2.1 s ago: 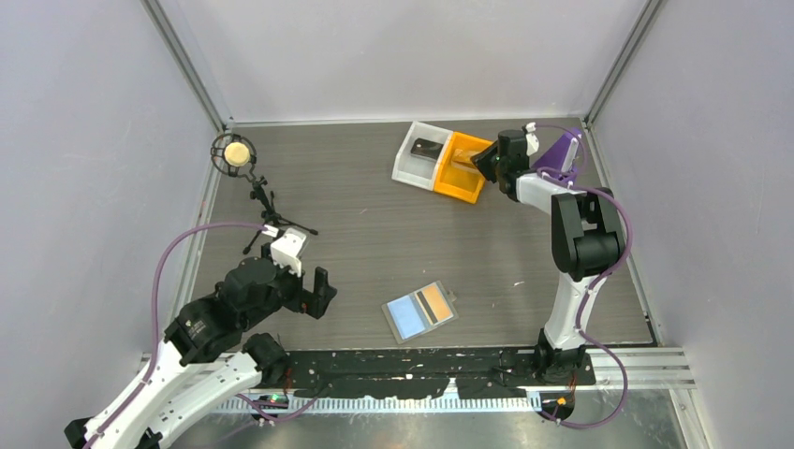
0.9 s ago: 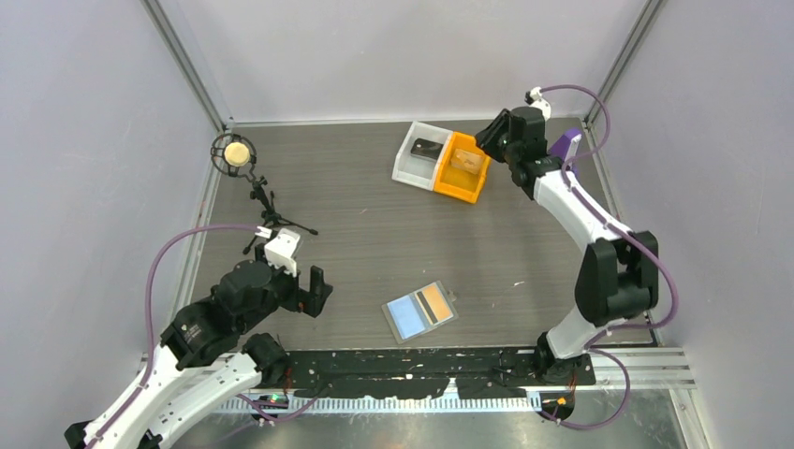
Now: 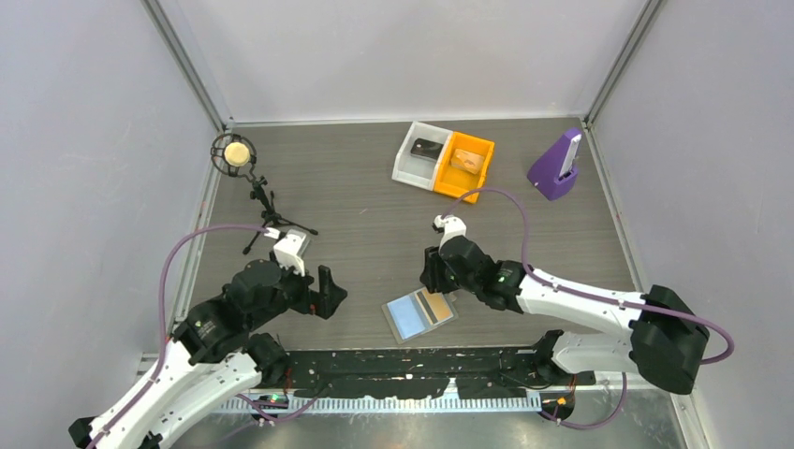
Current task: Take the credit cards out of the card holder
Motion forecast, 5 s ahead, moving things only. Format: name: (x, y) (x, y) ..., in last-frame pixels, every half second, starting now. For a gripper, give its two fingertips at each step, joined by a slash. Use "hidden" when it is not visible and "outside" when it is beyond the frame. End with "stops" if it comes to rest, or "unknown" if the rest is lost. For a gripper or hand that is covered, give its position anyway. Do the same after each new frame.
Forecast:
orange card with black stripe: (433, 304) (433, 304) (432, 306) (423, 313) (419, 315) (415, 316) (412, 316) (412, 316) (410, 316) (403, 314) (388, 304)
robot's left gripper: (315, 279)/(347, 291) (342, 292)/(368, 297) (368, 301)/(389, 304) (377, 306)/(395, 307) (384, 308)/(399, 309) (393, 309)/(404, 309) (398, 310)/(408, 310) (401, 311)/(405, 311) (400, 310)/(401, 310) (394, 309)/(394, 309) (379, 300)/(380, 300)
robot's right gripper: (422, 278)/(434, 274) (425, 292)/(437, 288) (433, 304)/(446, 300) (426, 310)/(433, 309) (424, 312)/(430, 312) (421, 311)/(424, 311) (419, 311)/(421, 311) (420, 312)/(422, 312) (421, 313)/(424, 313) (425, 312)/(428, 312) (432, 294)/(437, 292)

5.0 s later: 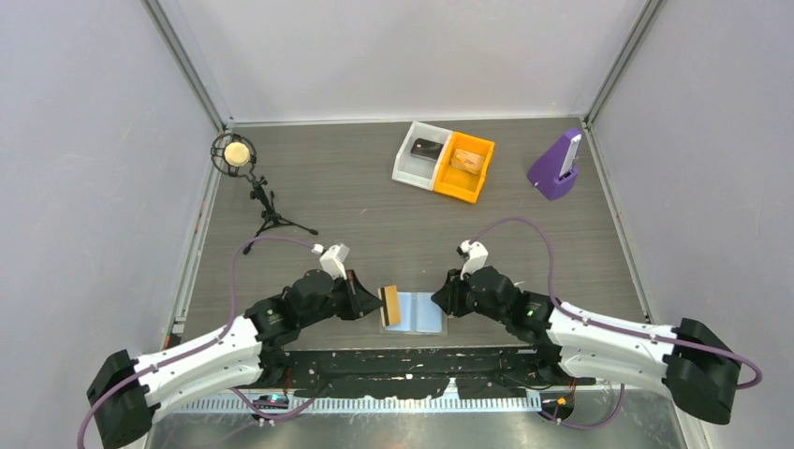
orange card with black stripe: (390, 305) (376, 289) (370, 285) (379, 294) (378, 293) (380, 294) (385, 287) (397, 284) (408, 281) (404, 283) (400, 289)
robot's left gripper: (380, 301)/(381, 301) (368, 287)/(368, 286) (358, 284)/(359, 284) (369, 293)/(370, 292) (367, 292)/(367, 292) (369, 294)/(369, 293) (369, 293)/(372, 288) (351, 279)/(368, 280) (361, 288)/(378, 296) (374, 278)/(388, 288) (391, 288)/(391, 288)
robot's right gripper: (433, 298)/(438, 296) (418, 285)/(424, 275) (401, 309)/(405, 294) (387, 312)/(390, 297) (384, 319)/(389, 295) (385, 310)/(387, 299) (392, 298)/(392, 298) (414, 279)/(414, 279) (422, 283)/(422, 283) (418, 282)/(418, 282) (413, 288)/(414, 287)

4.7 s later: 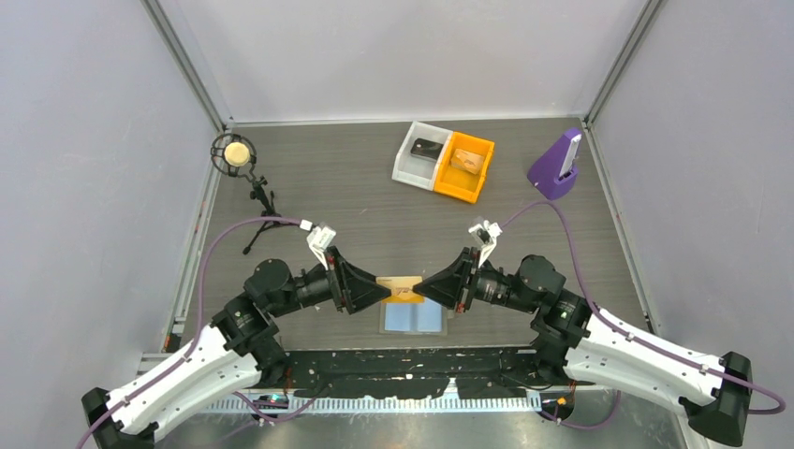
orange card with black stripe: (399, 289) (401, 289) (402, 286) (403, 284) (403, 282) (409, 259) (427, 208) (448, 176) (466, 149) (467, 153) (468, 160)
robot's left gripper: (385, 281)/(391, 289) (391, 287)/(391, 288) (393, 283)/(393, 283) (394, 283)/(394, 283) (394, 281)/(394, 281) (384, 279)/(396, 286) (355, 268)/(380, 282) (325, 268)/(356, 289) (311, 267)/(344, 289) stops
robot's right gripper: (414, 287)/(414, 287) (416, 290)/(419, 284) (423, 290)/(424, 288) (429, 284)/(429, 283) (422, 286)/(424, 283) (427, 278)/(427, 278) (445, 211)/(446, 211) (472, 160)/(472, 161) (472, 149)/(472, 149) (471, 155)/(471, 155) (473, 151)/(477, 154)

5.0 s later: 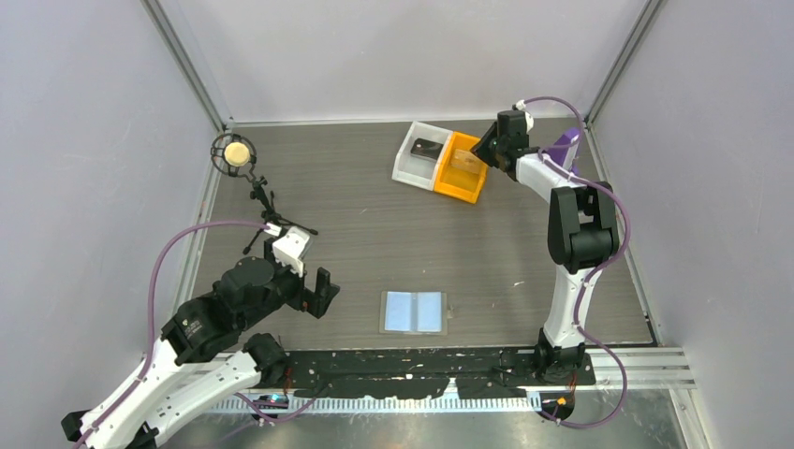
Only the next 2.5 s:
robot's left gripper: (306, 265)/(340, 286) (306, 266)/(339, 287) (306, 266)/(339, 287) (301, 263)/(336, 283) (290, 261)/(327, 279) (283, 258)/(320, 274)
robot's right gripper: (473, 150)/(477, 153) (474, 154)/(476, 154) (462, 161)/(463, 161) (462, 168)/(463, 168) (459, 181)/(470, 179) (469, 233)/(500, 224)

